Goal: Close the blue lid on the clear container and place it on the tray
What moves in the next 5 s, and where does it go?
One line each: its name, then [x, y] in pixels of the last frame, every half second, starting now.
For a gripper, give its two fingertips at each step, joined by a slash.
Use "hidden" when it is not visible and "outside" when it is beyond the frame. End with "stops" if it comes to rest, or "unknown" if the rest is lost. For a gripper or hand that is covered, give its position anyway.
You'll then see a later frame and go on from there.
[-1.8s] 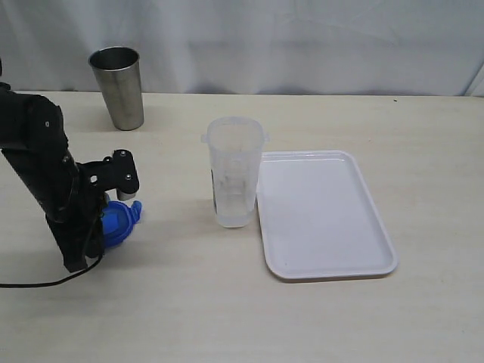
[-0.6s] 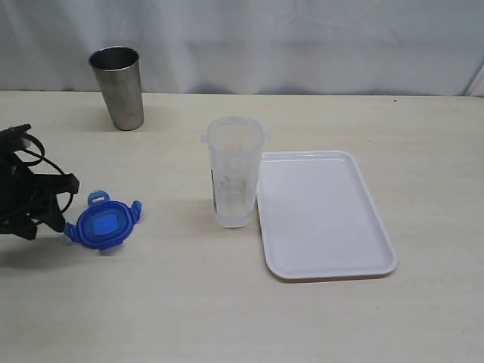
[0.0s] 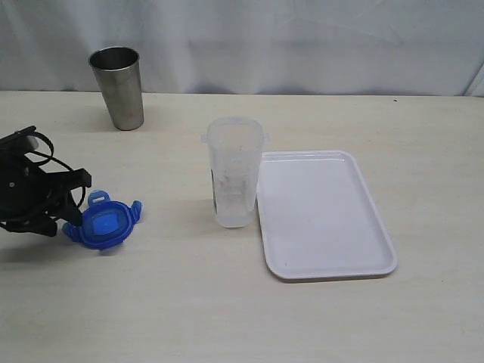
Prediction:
blue lid: [104, 224] [104, 224] [104, 224] [103, 225] [98, 225] [93, 203] [111, 141] [150, 99] [188, 57] [219, 57] [216, 54]
robot's left gripper: [60, 226]/[85, 217] [65, 235]/[90, 226] [64, 235]/[86, 228] [67, 235]/[80, 230] [73, 227]/[75, 227] [60, 192]/[62, 192] [87, 114]/[89, 115] [122, 36]/[124, 38] [167, 31]/[169, 33] [210, 37]/[211, 40] [189, 24]/[190, 26]

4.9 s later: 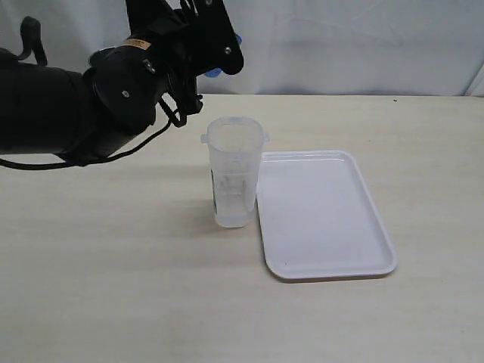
blue lid: [214, 48] [224, 74] [230, 83] [231, 81] [232, 84] [232, 87] [233, 90] [236, 94] [237, 94] [232, 90] [228, 90]
robot's left gripper: [189, 16]/[190, 19] [211, 50]/[211, 52] [216, 59]/[217, 62] [220, 53]/[221, 56] [209, 56]/[210, 58] [222, 57]/[222, 60] [220, 61]/[221, 63] [226, 70]/[226, 72] [228, 65]/[229, 68] [223, 60]/[224, 63] [217, 63]/[217, 65]

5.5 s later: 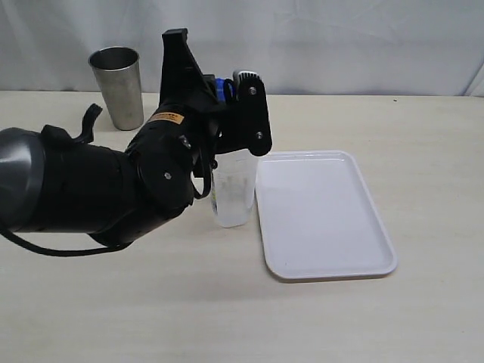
blue lid: [222, 104] [226, 98] [231, 93] [234, 91] [239, 90] [239, 90] [234, 95] [231, 103] [227, 109] [223, 114] [219, 115]
robot's left gripper: [208, 79]/[209, 81] [206, 70]/[206, 73] [221, 69]/[222, 72] [227, 65]/[228, 67] [235, 65]/[236, 68] [231, 67]/[232, 70] [225, 76]/[226, 79] [220, 88]/[220, 91] [219, 99]/[220, 101] [211, 116]/[211, 118] [210, 126]/[210, 129]

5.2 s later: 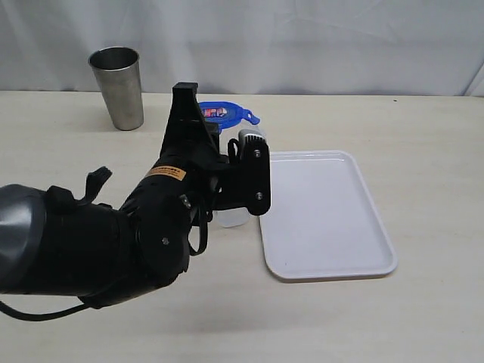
blue lid: [218, 115] [223, 116] [228, 118] [220, 117] [226, 117] [234, 120] [232, 125] [235, 131] [228, 127] [219, 124] [225, 126]
robot's left gripper: [211, 127]/[211, 130] [220, 128]/[220, 130] [224, 126]/[224, 129] [216, 127]/[216, 129] [210, 119]/[210, 121] [228, 123]/[228, 125] [223, 139]/[224, 141] [231, 151]/[231, 153] [225, 144]/[225, 147] [216, 145]/[216, 147] [221, 144]/[221, 147]

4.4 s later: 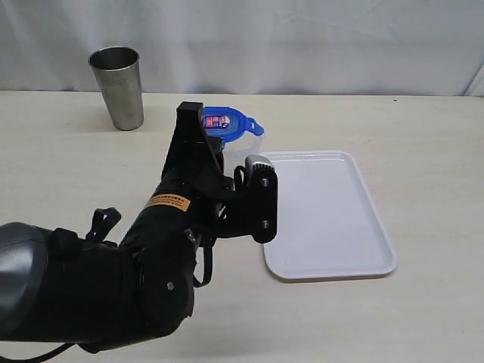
blue lid: [219, 124] [224, 126] [229, 128] stops
robot's left gripper: [215, 143]/[215, 145] [219, 144]/[219, 146] [225, 149]/[225, 151] [223, 144]/[224, 158] [212, 121]/[217, 162] [202, 122]/[215, 168] [174, 132]/[195, 178] [140, 142]/[171, 175] [143, 143]/[143, 143] [149, 102]/[149, 102] [168, 94]/[168, 94]

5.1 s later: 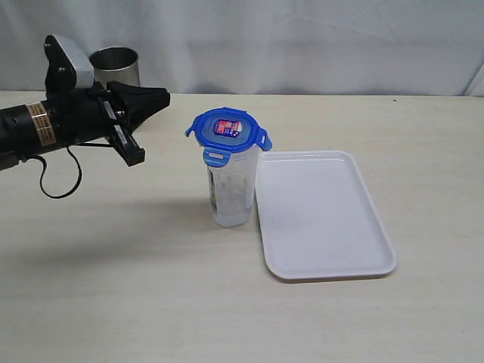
robot's left gripper: [170, 97]/[170, 97] [183, 101]/[183, 101] [191, 121]/[191, 121] [195, 131]/[195, 131] [192, 124]/[192, 124] [188, 123]/[188, 123] [183, 109]/[183, 109] [190, 102]/[190, 102] [188, 107]/[188, 107] [188, 108]/[188, 108] [194, 111]/[194, 111]
robot's right gripper: outside outside [323, 175]/[326, 174] [296, 151]/[298, 150] [370, 142]/[373, 141] [333, 121]/[334, 121] [281, 170]/[281, 168] [267, 151]/[268, 150] [268, 150]/[269, 149] [274, 152]/[275, 150] [270, 172]/[271, 170]

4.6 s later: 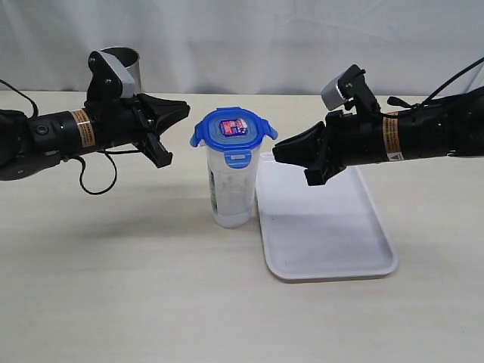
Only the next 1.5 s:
robot's left gripper: [188, 108]/[188, 108] [195, 112]/[195, 112] [198, 118]/[198, 118] [187, 128]/[187, 128]
robot's right gripper: [274, 152]/[275, 150] [270, 171]/[271, 169] [271, 162]/[272, 160] [272, 162]/[273, 160]

